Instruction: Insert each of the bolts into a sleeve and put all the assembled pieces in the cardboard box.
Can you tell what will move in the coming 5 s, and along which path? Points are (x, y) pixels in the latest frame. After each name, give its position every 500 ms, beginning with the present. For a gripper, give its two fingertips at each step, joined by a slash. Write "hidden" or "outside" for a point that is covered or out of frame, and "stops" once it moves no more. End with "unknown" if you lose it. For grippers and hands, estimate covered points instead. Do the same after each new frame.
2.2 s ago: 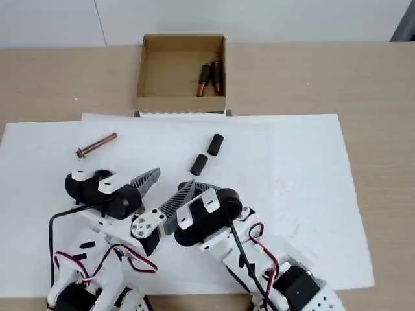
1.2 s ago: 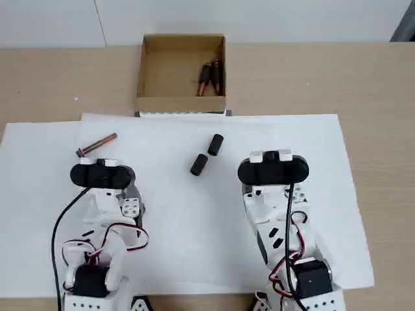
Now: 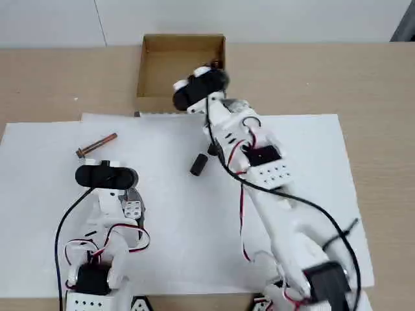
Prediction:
copper bolt: hidden hidden (190, 69) hidden (150, 76) stops
right gripper: (201, 91)/(213, 86) (189, 73)/(199, 66) (183, 73)/(202, 61) (181, 74)/(199, 64) (185, 76)/(202, 66) (197, 100)/(215, 93) (207, 126)/(227, 124) (205, 140)/(225, 140) (203, 142)/(224, 143) (205, 144)/(223, 147) (208, 136)/(220, 140)

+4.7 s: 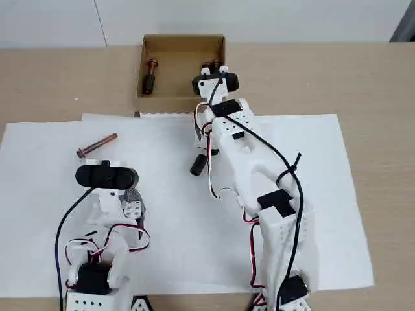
black sleeve: (215, 144) hidden hidden (288, 152) (292, 163) (299, 183) (306, 195) (311, 198) (311, 199) stops
left gripper: (123, 170)/(130, 170) (123, 170)/(130, 170) (123, 170)/(130, 170) (120, 169)/(127, 169) (107, 161)/(115, 160) (88, 149)/(96, 148) (76, 141)/(84, 138) (74, 142)/(84, 132) (84, 146)/(93, 135) (93, 151)/(100, 137) (89, 155)/(95, 136)
right gripper: (209, 143)/(221, 147) (207, 132)/(220, 135) (237, 108)/(252, 110) (268, 138)/(284, 142) (285, 162)/(301, 167) (292, 182)/(308, 187) (299, 194)/(315, 199) (304, 196)/(320, 202) (303, 198)/(319, 204) stops

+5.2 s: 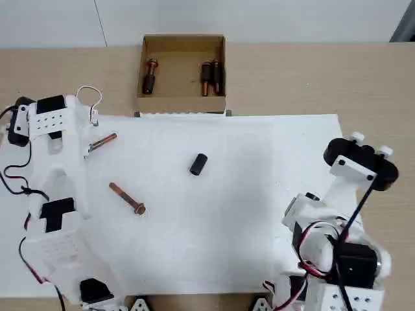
copper bolt: (97, 145) (97, 145) (94, 141) (94, 144) (96, 140) (103, 105) (104, 75) (109, 27) (106, 19) (106, 53) (112, 98)
black sleeve: (310, 201) (309, 203) (309, 202) (309, 201) (309, 200) (310, 198) (309, 192) (300, 184) (295, 181) (276, 175) (243, 164)
copper bolt: (128, 199) (128, 199) (123, 196) (121, 195) (119, 195) (119, 195) (119, 195) (119, 195) (119, 195) hidden hidden
white paper sheet: (174, 200) (174, 200) (169, 198) (166, 198) stops
left gripper: (85, 157)/(91, 137) (89, 157)/(94, 137) (90, 156)/(93, 137) (89, 153)/(93, 140) (90, 143)/(94, 136) (96, 107)/(101, 100) (99, 76)/(107, 71) (106, 29)/(119, 26) (103, 17)/(119, 16) (102, 49)/(118, 47) (107, 94)/(122, 91)
right gripper: (303, 200)/(318, 205) (302, 201)/(318, 207) (302, 201)/(318, 207) (302, 199)/(318, 205) (302, 198)/(318, 203) (302, 197)/(318, 202) (301, 191)/(317, 196) (291, 184)/(308, 188) (286, 181)/(304, 185) (267, 176)/(284, 177) (235, 166)/(251, 163)

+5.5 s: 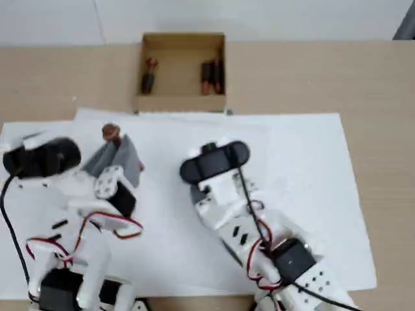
copper bolt: (118, 144) (133, 151) (148, 159) (158, 163) (160, 161) (162, 162) (168, 164) (172, 167) (183, 177) (191, 182) (195, 184)
black sleeve: (211, 154) (202, 166) (193, 177) (188, 186) (190, 191) (195, 186) stops
left gripper: (113, 139)/(126, 134) (125, 146)/(139, 140) (138, 153)/(151, 147) (146, 157)/(159, 150) (148, 156)/(162, 149) (151, 158)/(165, 150) (157, 159)/(171, 152) (160, 162)/(175, 155) (172, 171)/(187, 165) (177, 174)/(205, 174) (179, 173)/(215, 178)
right gripper: (203, 157)/(218, 150) (194, 169)/(208, 160) (186, 181)/(199, 170) (181, 189)/(193, 177) (183, 195)/(195, 182) (187, 189)/(199, 176) stops

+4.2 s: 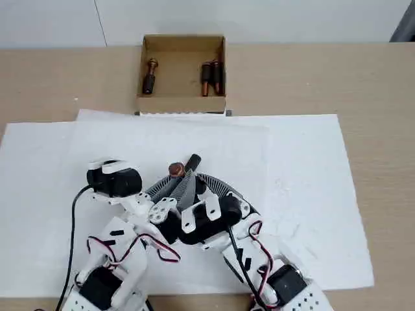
copper bolt: (188, 181) (193, 183) (196, 186) (198, 187) (200, 187) (224, 179) (251, 171) hidden hidden hidden hidden
black sleeve: (195, 184) (195, 183) (195, 184) (195, 184) (198, 184) (222, 176) (250, 168) hidden hidden hidden hidden
left gripper: (176, 174)/(191, 170) (178, 174)/(215, 177) (180, 173)/(215, 179) (177, 168)/(212, 178) (157, 155)/(181, 161) (129, 149)/(137, 149) (123, 162)/(130, 162) (123, 167)/(131, 167) stops
right gripper: (185, 186)/(198, 174) (185, 186)/(198, 173) (185, 186)/(198, 173) (185, 186)/(198, 173) (189, 186)/(201, 174) (215, 177)/(228, 167) (243, 170)/(258, 163) (242, 148)/(257, 143) (231, 110)/(246, 106) (208, 79)/(220, 73) (193, 60)/(204, 52)

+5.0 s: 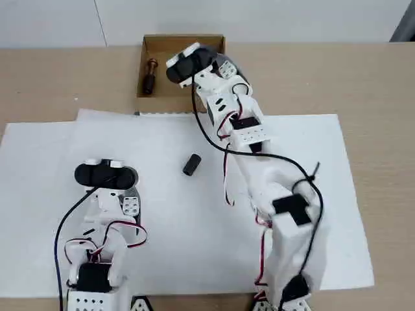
copper bolt: hidden (198, 75) hidden hidden hidden (200, 86) stops
black sleeve: hidden (199, 73) (198, 78) hidden hidden (197, 82) stops
right gripper: (193, 60)/(204, 52) (189, 73)/(208, 57) (189, 74)/(201, 62) (196, 74)/(207, 63) (215, 119)/(227, 112) (202, 155)/(219, 154) (189, 162)/(209, 162) (181, 162)/(203, 164) (181, 164)/(201, 167) (183, 163)/(200, 168) (187, 163)/(199, 167)

